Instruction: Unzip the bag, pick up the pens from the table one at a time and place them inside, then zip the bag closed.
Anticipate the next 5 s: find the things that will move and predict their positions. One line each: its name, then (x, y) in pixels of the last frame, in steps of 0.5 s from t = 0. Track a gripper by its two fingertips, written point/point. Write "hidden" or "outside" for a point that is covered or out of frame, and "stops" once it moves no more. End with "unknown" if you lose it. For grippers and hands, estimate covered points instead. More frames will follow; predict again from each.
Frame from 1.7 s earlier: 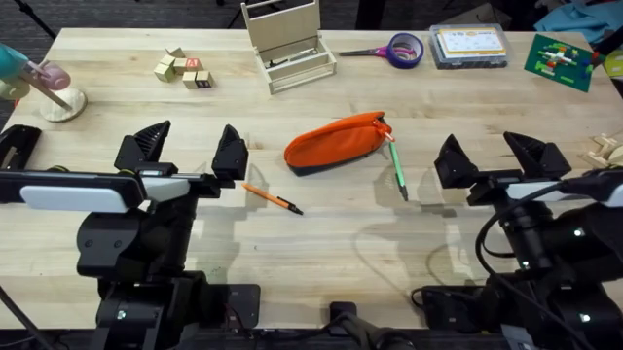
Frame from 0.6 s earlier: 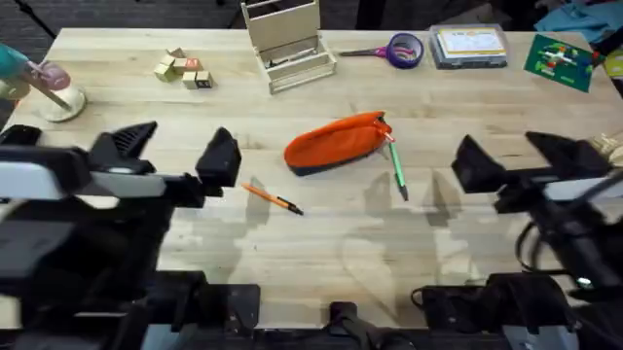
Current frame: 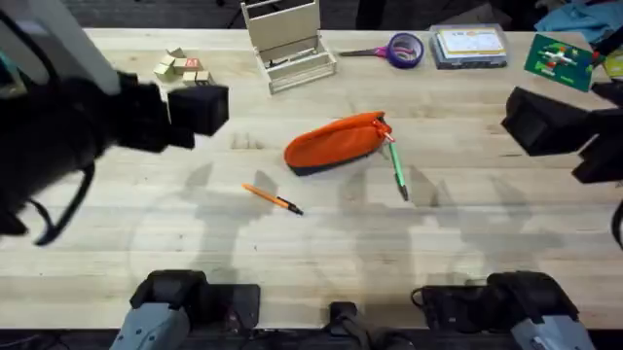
robot's left gripper: (138, 74)/(210, 86) (167, 56)/(234, 84) (213, 91)/(252, 142) (228, 94)/(256, 145) (238, 101)/(263, 146) (254, 102)/(276, 142) (272, 114)/(286, 149) (294, 122)/(302, 156) (308, 125)/(314, 160) (303, 133)/(308, 160) (304, 143)/(304, 143)

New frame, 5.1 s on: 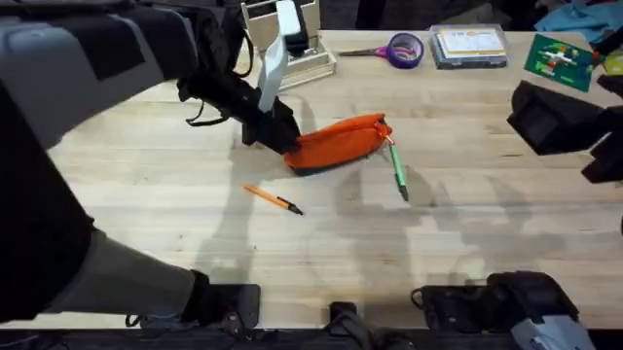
robot's right gripper: (528, 78)/(606, 74) (507, 90)/(574, 85) (472, 107)/(522, 98) (446, 126)/(488, 124) (420, 128)/(455, 137) (385, 132)/(418, 140) (365, 129)/(397, 134) (368, 125)/(390, 128) (370, 128)/(385, 131) (377, 127)/(377, 127) (377, 127)/(377, 127)

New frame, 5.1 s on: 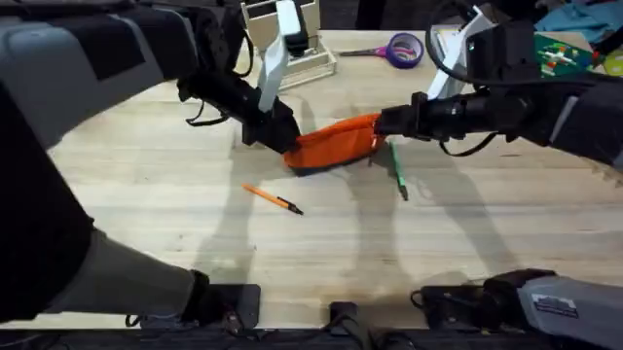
robot's left gripper: (304, 143)/(304, 143) (304, 143)/(304, 143) (304, 143)/(304, 144) (302, 144)/(302, 144) (303, 143)/(303, 143) (302, 140)/(303, 146) (299, 124)/(305, 159) (294, 109)/(304, 144) (280, 82)/(293, 131) stops
robot's right gripper: (377, 127)/(377, 127) (354, 122)/(354, 122) (310, 135)/(311, 135) (296, 137)/(296, 137) (295, 145)/(331, 128) (328, 147)/(363, 129) (331, 152)/(364, 126) (336, 126)/(369, 84) (347, 116)/(377, 65) (359, 125)/(362, 52) (361, 125)/(360, 52)

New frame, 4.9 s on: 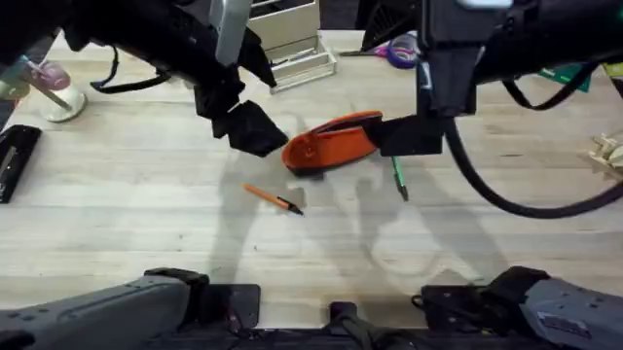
robot's right gripper: (361, 125)/(360, 52) (352, 97)/(352, 97) (343, 112)/(343, 112) (335, 120)/(335, 120) (333, 130)/(333, 130) (337, 154)/(332, 118) (338, 156)/(332, 117) (338, 134)/(345, 90) (406, 104)/(441, 48) (434, 97)/(486, 56) (415, 153)/(461, 131)

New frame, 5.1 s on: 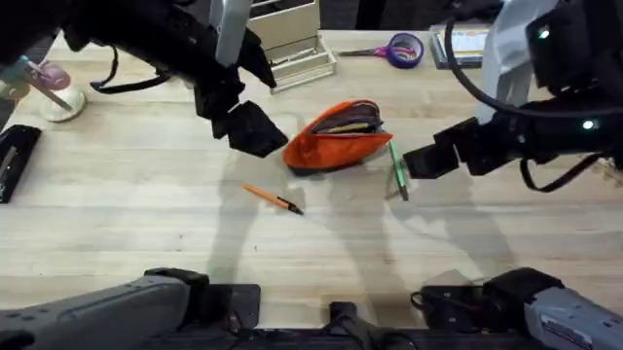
green pen: (398, 171) (398, 171) (398, 171) (398, 171) (398, 171) (398, 171) (398, 176) (422, 128) hidden hidden hidden
robot's right gripper: (412, 158)/(458, 139) (409, 154)/(454, 138) (393, 151)/(434, 137) (382, 157)/(420, 144) (377, 168)/(412, 155) (389, 161)/(395, 159) (394, 160)/(394, 160) (420, 115)/(420, 115) (393, 100)/(393, 100) (363, 124)/(363, 124) (355, 128)/(355, 128)

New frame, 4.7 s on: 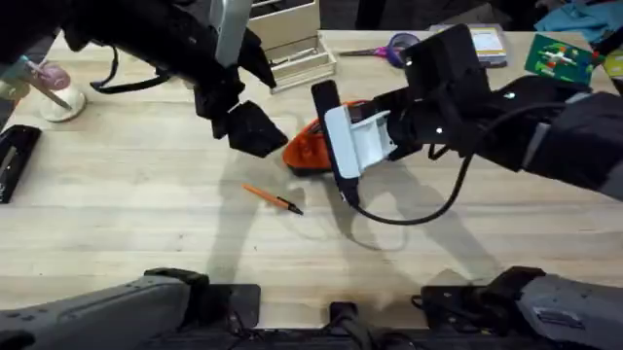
robot's left gripper: (278, 84)/(292, 134) (278, 84)/(292, 134) (278, 84)/(292, 134) (278, 84)/(292, 134) (278, 84)/(292, 134) (278, 84)/(292, 134) (262, 103)/(274, 151) (230, 117)/(232, 169) (206, 111)/(205, 168) (191, 108)/(193, 166) (191, 108)/(193, 166)
robot's right gripper: (361, 128)/(361, 128) (349, 134)/(349, 133) (331, 128)/(331, 128) (331, 150)/(323, 111) (332, 151)/(325, 106) (329, 122)/(345, 63) (341, 113)/(379, 58) (338, 120)/(381, 79) (295, 191)/(327, 130) (271, 212)/(302, 160) (262, 234)/(291, 184)

